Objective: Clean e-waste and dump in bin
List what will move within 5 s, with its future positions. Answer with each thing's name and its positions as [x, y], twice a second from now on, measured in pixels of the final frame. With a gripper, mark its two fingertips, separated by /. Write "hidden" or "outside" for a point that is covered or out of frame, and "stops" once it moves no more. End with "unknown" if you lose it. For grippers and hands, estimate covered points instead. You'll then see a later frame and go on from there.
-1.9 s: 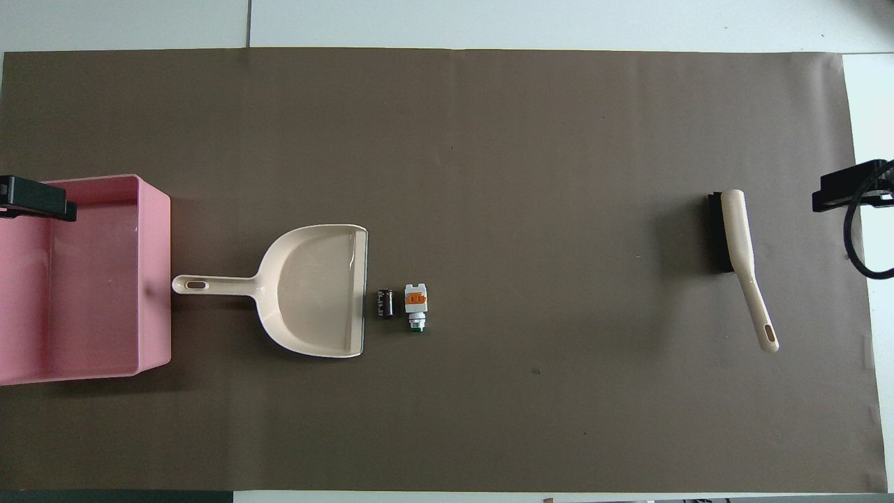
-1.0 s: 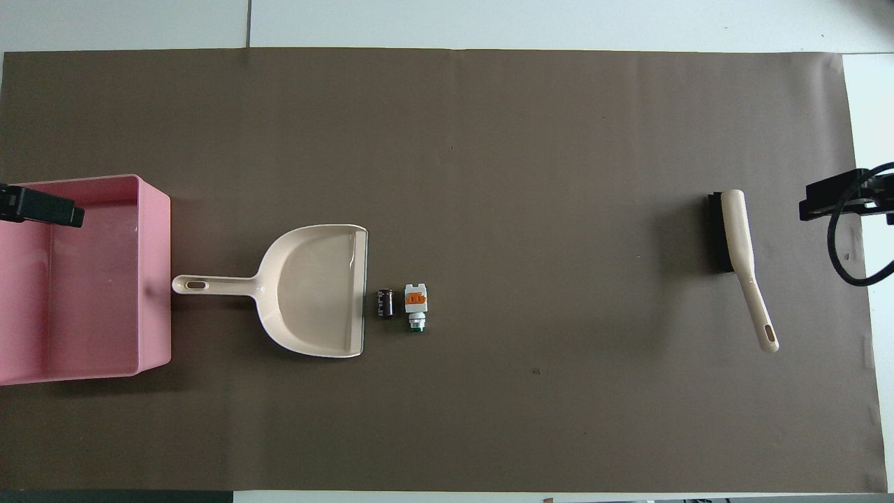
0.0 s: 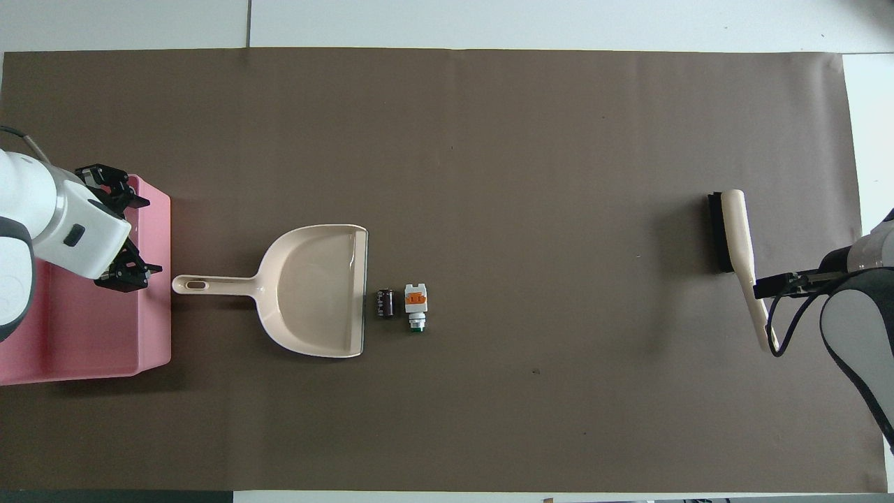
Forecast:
beige hand brush with black bristles: [742, 261] [742, 261] [742, 261] [742, 261] [741, 258] [713, 248] [645, 253] [539, 297] [480, 328] [438, 329] [372, 336]
black capacitor: [387, 303] [387, 303] [387, 303] [387, 303] [387, 303] [387, 303] [387, 303] [387, 303] [387, 303] [387, 303] [327, 311]
white push-button switch with orange and green parts: [416, 306] [416, 306] [416, 306] [416, 306] [416, 306] [416, 306] [416, 306] [416, 306] [416, 306] [413, 306] [351, 316]
robot's left gripper: [146, 264]/[134, 203] [195, 285]/[189, 229] [227, 304]/[223, 253] [232, 307]/[229, 260] [236, 289]/[235, 271] [214, 292]/[214, 274] [218, 299]/[218, 281] [224, 304]/[225, 285] [227, 305]/[227, 287] stops
robot's right gripper: [817, 285]/[760, 289] [787, 297]/[735, 300] [781, 298]/[732, 301] [771, 301]/[733, 303] [753, 301]/[739, 301] [746, 287]/[732, 287] [665, 293]/[649, 294] [544, 336]/[528, 337] [490, 372]/[476, 373] [447, 371]/[433, 372] [381, 381]/[367, 382]

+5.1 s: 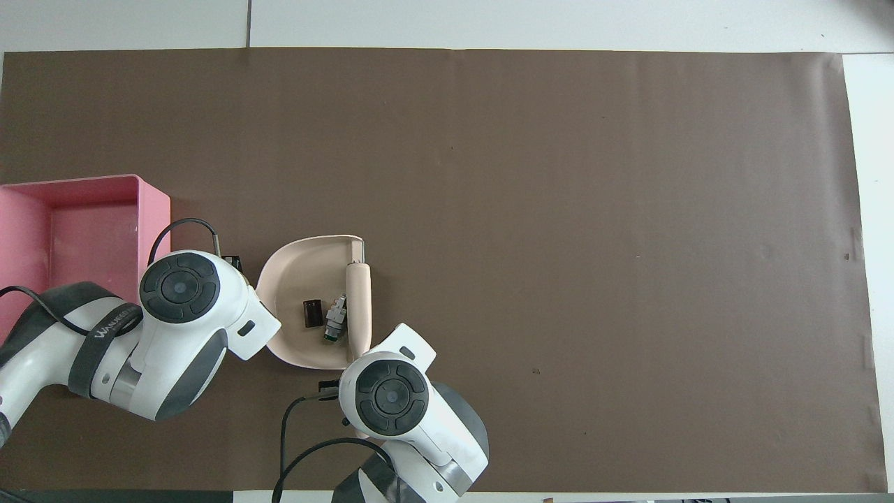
beige dustpan: [298, 300] [299, 299] [302, 291] [233, 268] [128, 251] [7, 264] [9, 272] [29, 270] [4, 268] [61, 264] [201, 269]
beige hand brush with black bristles: [358, 338] [333, 333] [402, 323] [604, 266] [736, 247] [736, 246] [731, 253] [737, 259] stops
black capacitor: [313, 313] [286, 313] [286, 306] [216, 287] [119, 274] hidden [2, 284] [128, 277] [135, 292] hidden hidden
white push-button switch with orange and green parts: [337, 319] [324, 313] [328, 302] [260, 280] [158, 262] [25, 277] [28, 284] hidden hidden hidden hidden
robot's left gripper: [233, 309]/[233, 291] [235, 307]/[236, 289] [238, 300]/[238, 282] [184, 281]/[184, 261] [45, 271]/[43, 249] outside outside outside outside outside [139, 275]/[140, 254]
robot's right gripper: [367, 382]/[353, 383] [339, 374]/[324, 375] [409, 370]/[392, 370] [620, 310]/[602, 309] [759, 292]/[742, 293] [754, 289]/[738, 289] [749, 295]/[735, 297] [754, 300]/[740, 301] [749, 302]/[736, 302] [766, 291]/[717, 295] [767, 252]/[707, 255]

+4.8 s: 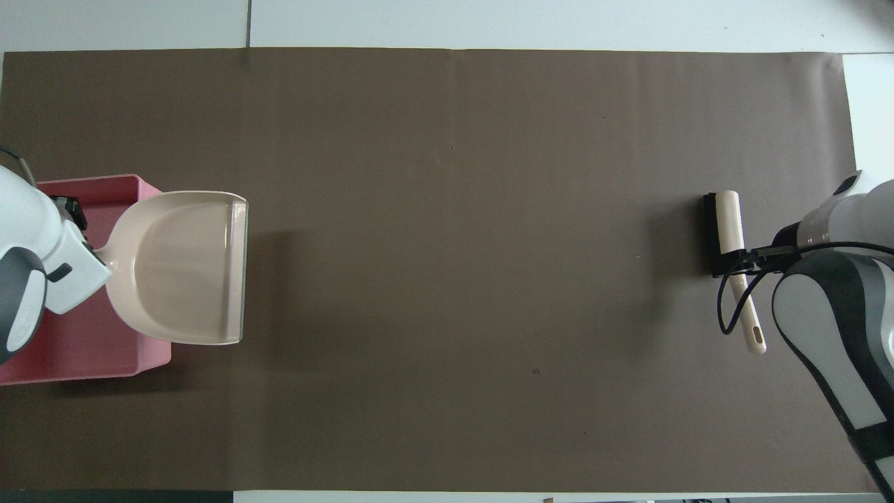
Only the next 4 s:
beige dustpan: [162, 265] [274, 277] [283, 277] [290, 279] stops
robot's left gripper: [71, 270]/[73, 248] [200, 281]/[201, 262] [216, 278]/[217, 259] [222, 282]/[224, 264] [225, 300]/[222, 250] [209, 313]/[156, 288] [136, 266]/[70, 265] [45, 237]/outside [53, 236]/outside
robot's right gripper: [773, 263]/[716, 268] [777, 229]/[710, 231] [889, 232]/[806, 228] [890, 233]/[808, 226] outside/[814, 218] outside/[812, 218] outside/[816, 218] [888, 224]/[804, 220] [885, 224]/[801, 220]

